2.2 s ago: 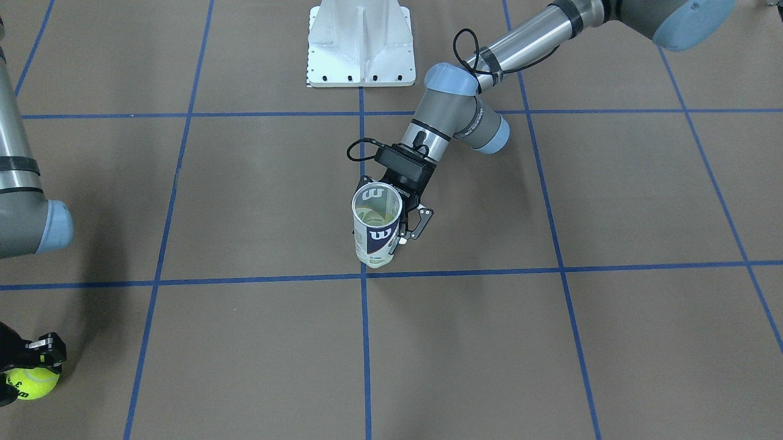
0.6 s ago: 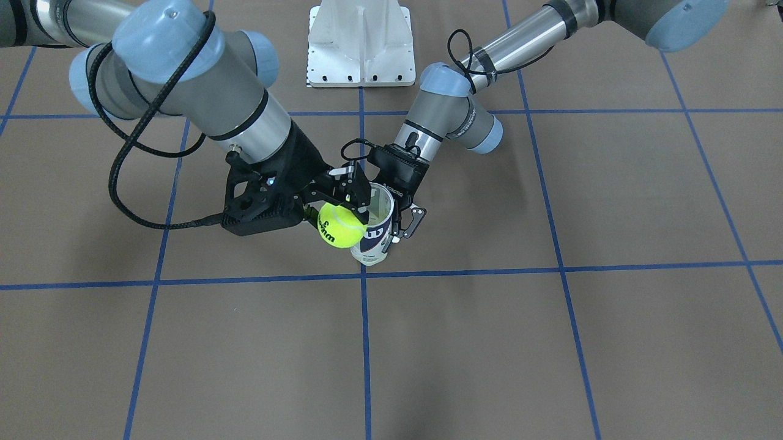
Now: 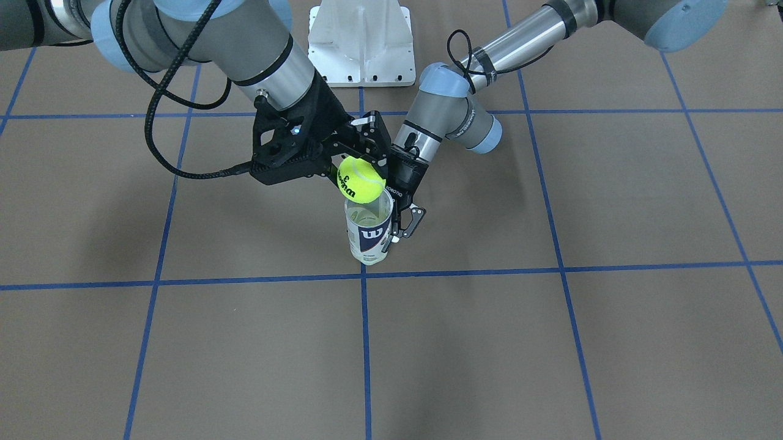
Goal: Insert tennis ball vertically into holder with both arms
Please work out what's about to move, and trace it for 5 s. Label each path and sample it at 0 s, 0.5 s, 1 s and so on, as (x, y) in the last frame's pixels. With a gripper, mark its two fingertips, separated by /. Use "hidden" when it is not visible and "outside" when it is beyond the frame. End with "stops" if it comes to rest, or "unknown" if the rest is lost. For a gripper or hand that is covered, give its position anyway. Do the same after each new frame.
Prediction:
yellow tennis ball: (361, 178) (363, 181) (364, 183) (367, 201) (369, 222) (369, 225) (369, 225) (371, 225) (383, 225) stops
robot's left gripper: (381, 248)/(351, 230) (381, 248)/(351, 230) (381, 248)/(351, 230) (381, 248)/(351, 230) (381, 248)/(351, 230) (385, 248)/(351, 228) (389, 248)/(351, 225) (389, 245)/(351, 222) (409, 236)/(371, 213) (424, 218)/(387, 196) (457, 186)/(421, 162)
robot's right gripper: (385, 178)/(346, 187) (388, 179)/(350, 187) (387, 183)/(350, 190) (393, 179)/(341, 190) (382, 179)/(329, 191) (309, 188)/(256, 200) (275, 201)/(222, 212) (260, 208)/(207, 219) (258, 209)/(204, 220) (254, 208)/(201, 219) (208, 219)/(155, 229)

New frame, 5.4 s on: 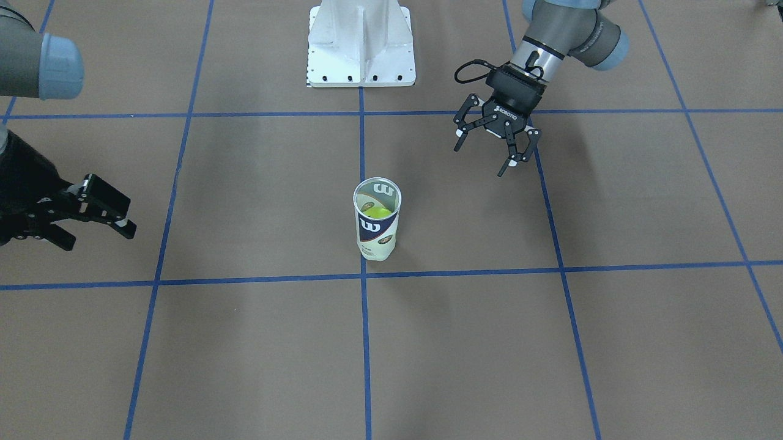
robot's left gripper: (496, 174)/(457, 151) (571, 199)/(526, 181) (677, 215)/(629, 200) (778, 219)/(726, 210) outside outside outside outside stops
robot's right gripper: (131, 235)/(74, 246) outside outside outside outside outside outside outside outside outside outside

